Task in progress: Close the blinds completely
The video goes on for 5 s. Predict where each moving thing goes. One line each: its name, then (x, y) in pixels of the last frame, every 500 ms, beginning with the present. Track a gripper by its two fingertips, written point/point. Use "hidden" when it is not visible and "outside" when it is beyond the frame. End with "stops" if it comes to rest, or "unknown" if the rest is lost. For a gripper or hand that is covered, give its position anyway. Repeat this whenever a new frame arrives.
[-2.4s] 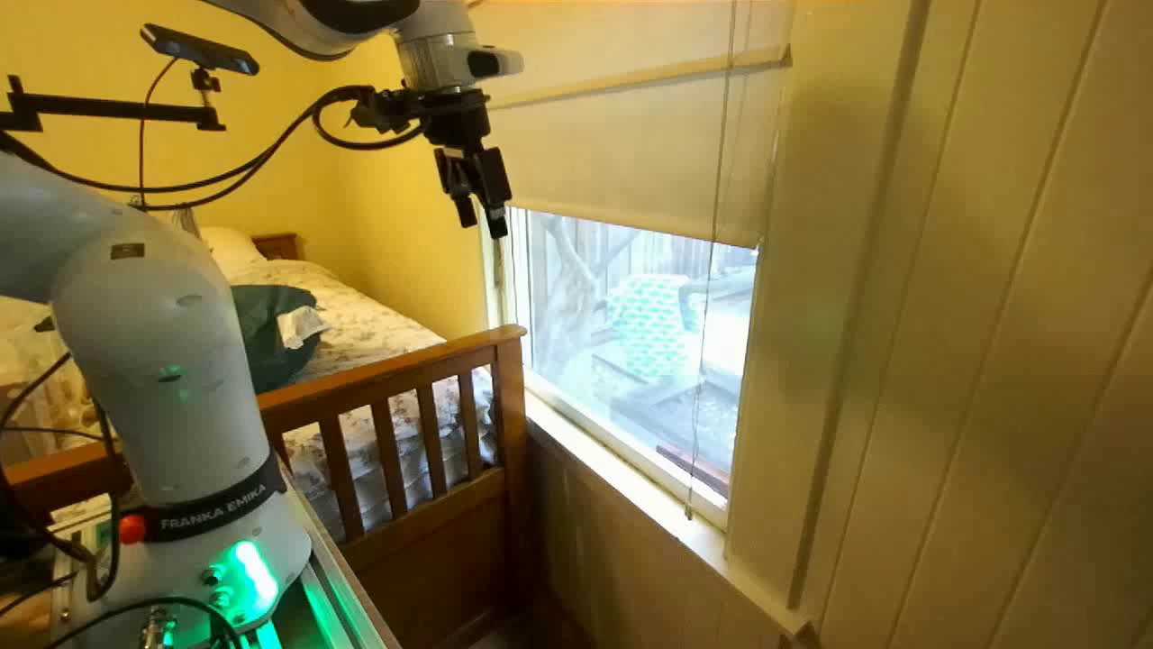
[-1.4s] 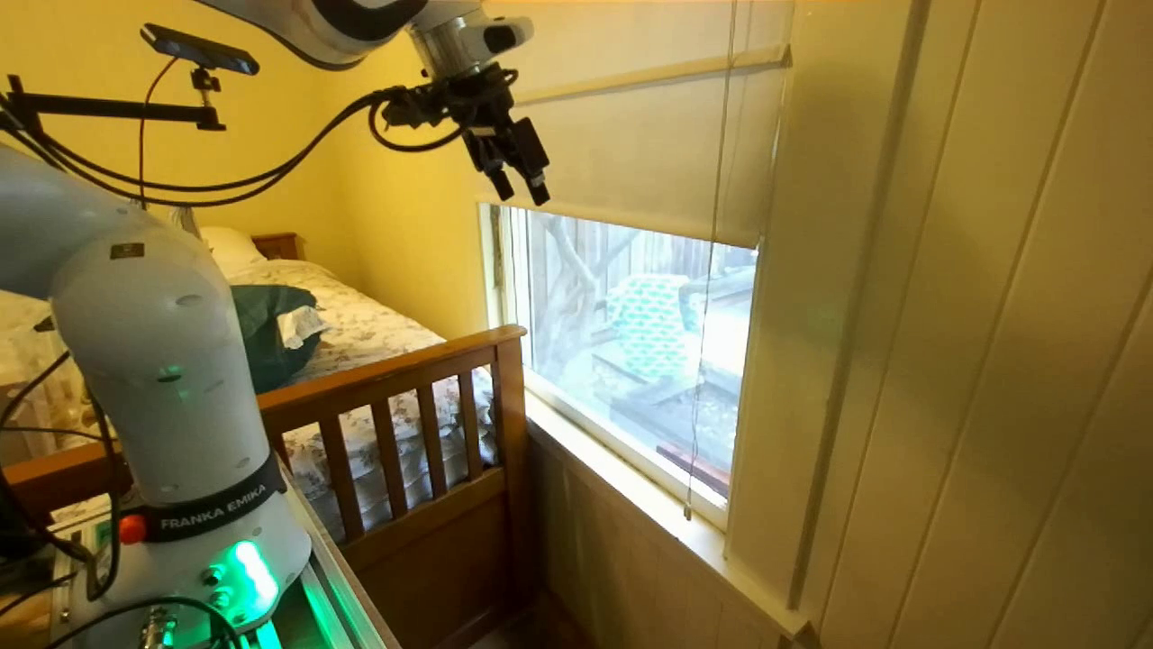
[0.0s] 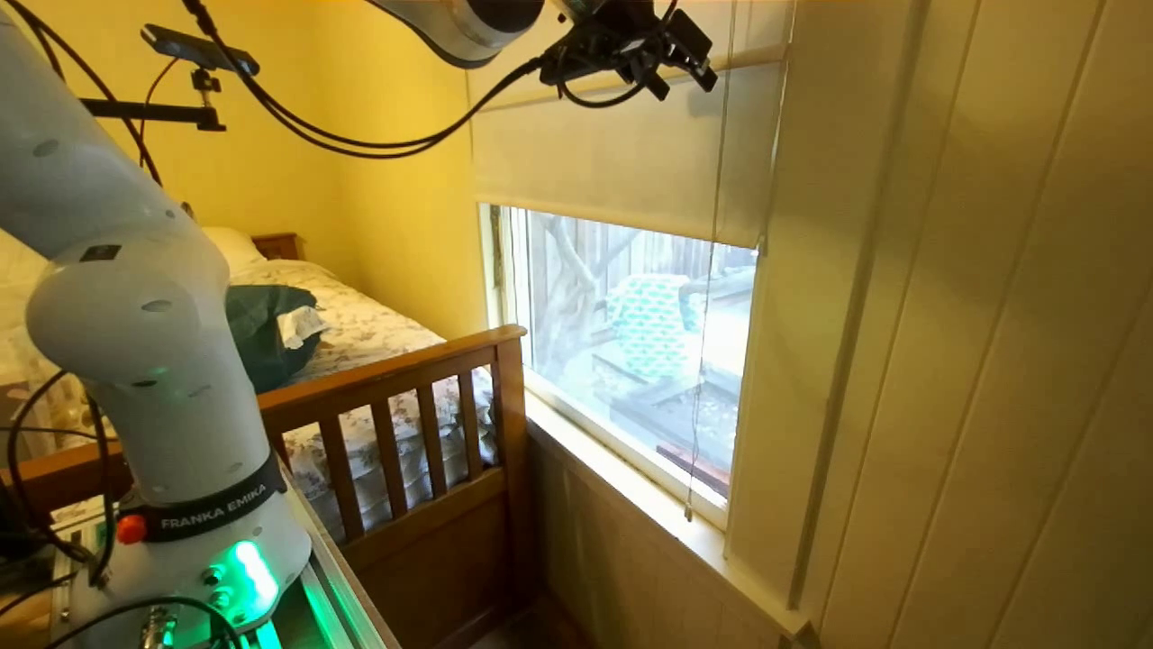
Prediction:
thin pull cord with tassel: (710, 260) (710, 260) (710, 260) (710, 260) (674, 254) (597, 230) (547, 215) (546, 231) (549, 217) (551, 203) (604, 199)
gripper: (709, 84)/(665, 93) (732, 118)/(687, 124) (736, 128)/(705, 133) (728, 133)/(721, 135) (698, 144)/(698, 144) (596, 123)/(595, 123) (562, 115)/(562, 115) (546, 149)/(546, 149) (536, 132)/(535, 131) (561, 80)/(560, 80) (583, 9)/(582, 8)

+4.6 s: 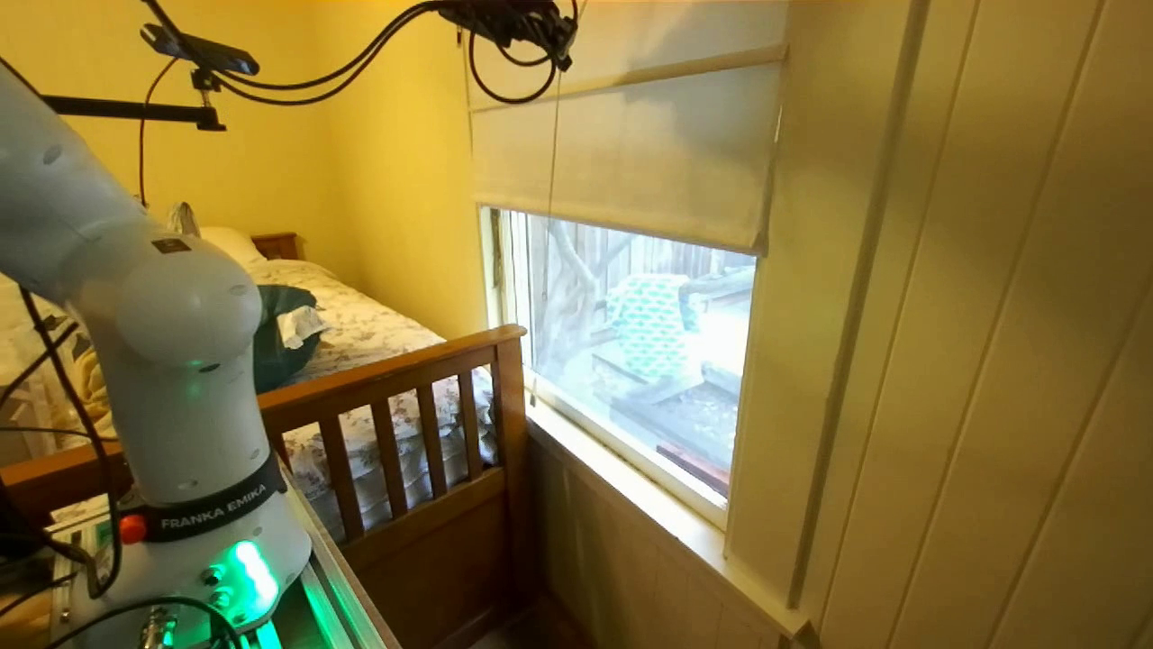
white fabric roman blind: (629, 117) (629, 129) (629, 141) (629, 147) (629, 153) (629, 169) stops
thin pull cord with tassel: (551, 200) (611, 196) (584, 168) (645, 169) (676, 166) (674, 140) (789, 162) (761, 160) stops
gripper: (566, 66)/(566, 66) outside outside outside outside outside outside (647, 54)/(624, 66) (604, 143)/(583, 152) (580, 176)/(551, 182) (576, 179)/(547, 184)

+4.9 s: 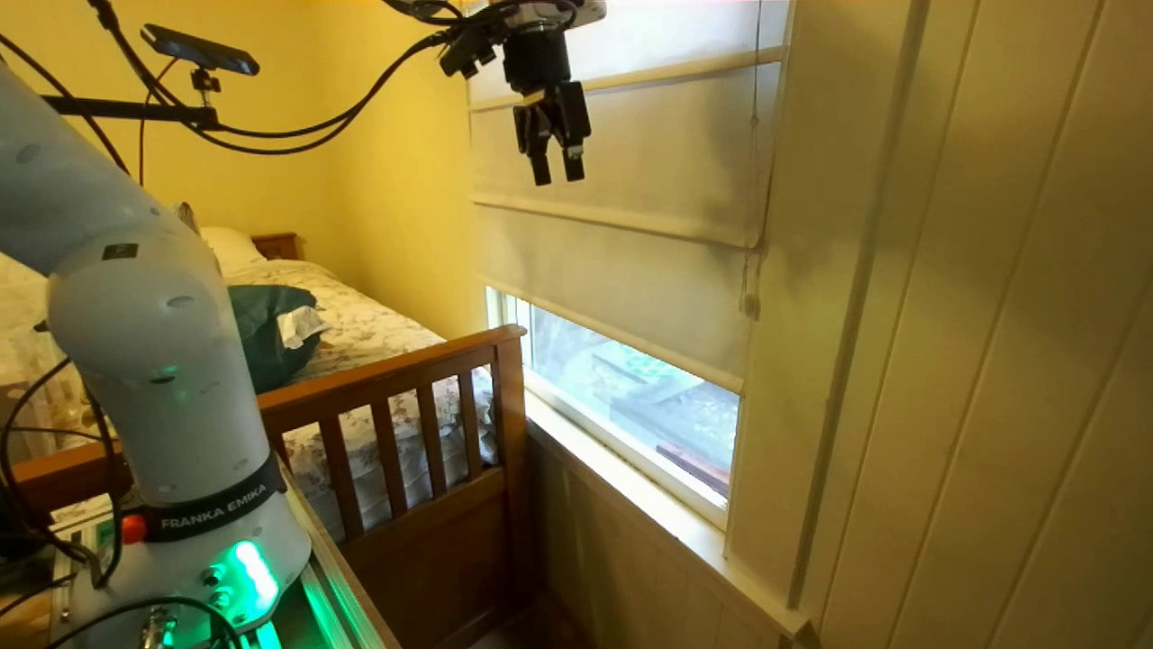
thin pull cord with tassel: (753, 162) (753, 162) (753, 162) (753, 162) (753, 162) (753, 162) (752, 162) (691, 152) (608, 137) (559, 126) (543, 116)
gripper: (576, 179)/(547, 184) (576, 180)/(547, 185) (616, 167)/(582, 171) (715, 152)/(670, 161) (766, 136)/(714, 153) (765, 152)/(735, 160) (754, 156)/(749, 158) (719, 170)/(718, 170) (608, 149)/(607, 149) (551, 120)/(551, 120) (540, 145)/(539, 145)

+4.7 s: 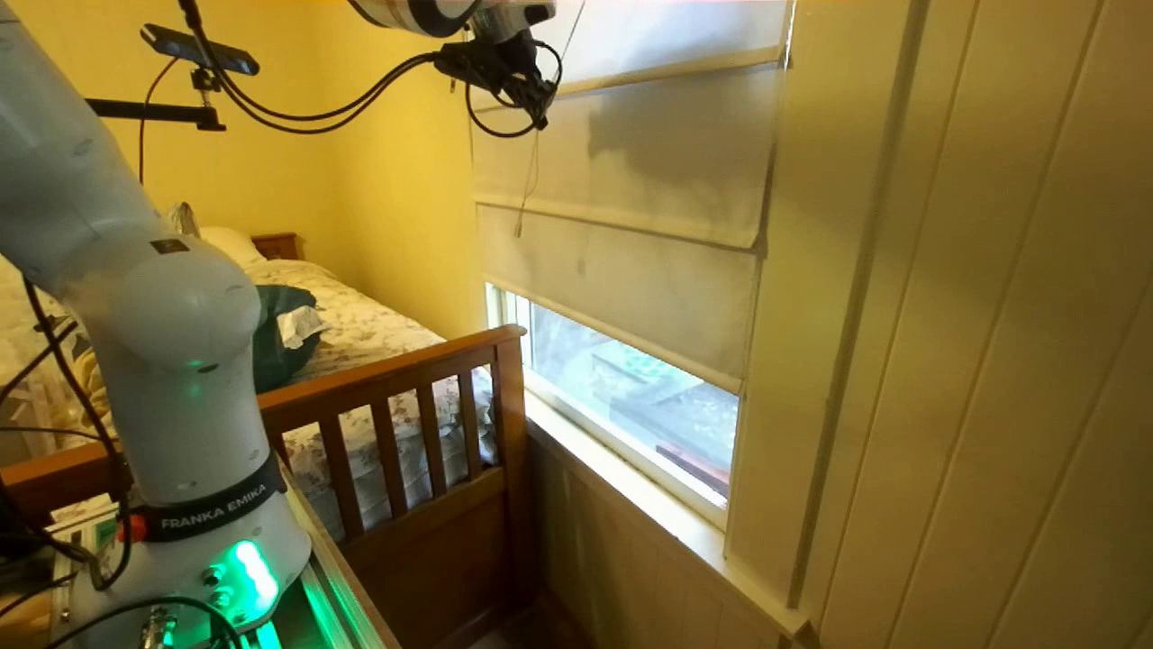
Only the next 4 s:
white fabric roman blind: (629, 168) (628, 168) (627, 169) (627, 173) (627, 186) (627, 198) (628, 214) (629, 224) (629, 226)
thin pull cord with tassel: (542, 121) (545, 113) (547, 104) (569, 86) (606, 63) (637, 42) hidden hidden hidden
gripper: (543, 126)/(542, 126) (538, 143)/(537, 142) (536, 103)/(535, 102) (576, 40)/(576, 40) outside outside outside outside (629, 34)/(611, 56)

